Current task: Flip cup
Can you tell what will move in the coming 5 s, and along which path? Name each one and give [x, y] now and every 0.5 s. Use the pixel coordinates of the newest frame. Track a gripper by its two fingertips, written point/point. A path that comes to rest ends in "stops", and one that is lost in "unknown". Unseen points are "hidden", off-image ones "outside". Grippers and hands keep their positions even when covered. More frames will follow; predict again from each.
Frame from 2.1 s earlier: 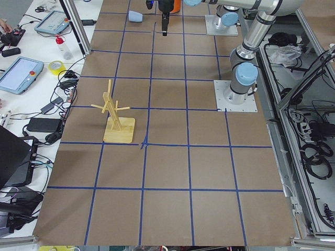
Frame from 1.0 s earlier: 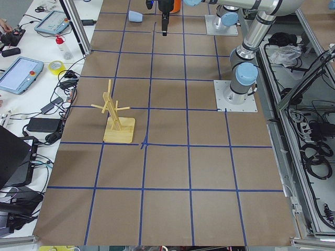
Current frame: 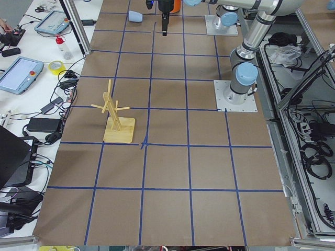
light blue cup: [136, 17] [136, 17] [136, 17] [136, 17] [135, 17] [133, 17] [132, 19] [132, 31] [135, 43] [139, 49] [142, 53]
robot's right gripper: outside outside [141, 10]/[142, 3] [137, 18]/[139, 11] [137, 22]/[139, 15] [136, 21]/[138, 15] [134, 23]/[134, 17] [136, 35]/[132, 28] [141, 44]/[132, 40] [145, 49]/[135, 47] [149, 55]/[139, 53]

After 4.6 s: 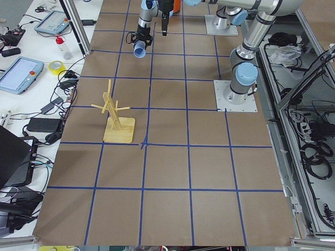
light blue cup: [140, 50] [142, 53] [145, 56] [146, 58] [146, 59] [147, 59] [147, 59] hidden hidden hidden hidden
robot's left gripper: [164, 36]/[166, 26] [164, 36]/[166, 26] [164, 36]/[166, 26] [164, 36]/[166, 26] [164, 36]/[166, 26] [164, 36]/[166, 26] [163, 39]/[165, 29] [156, 58]/[157, 45] [150, 62]/[150, 49] [144, 66]/[144, 54] [144, 59]/[144, 50]
robot's right gripper: [145, 50]/[135, 48] [149, 55]/[140, 54] [151, 57]/[141, 57] [152, 58]/[140, 57] [150, 55]/[138, 53] [143, 38]/[132, 32] [142, 15]/[139, 8] outside outside outside outside

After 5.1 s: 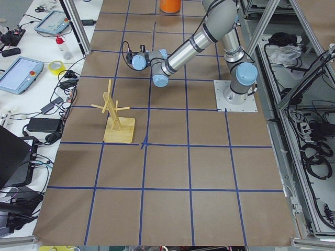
light blue cup: hidden hidden hidden [124, 69] [125, 77] [125, 81] [124, 82] [125, 84] stops
robot's left gripper: [144, 59]/[144, 50] [142, 56]/[142, 54] [134, 52]/[134, 51] [123, 56]/[123, 55] [126, 71]/[126, 70] [125, 74]/[126, 73] [125, 74]/[125, 74] [124, 76]/[124, 76] [124, 78]/[126, 73] [130, 64]/[134, 54] [152, 39]/[155, 28]

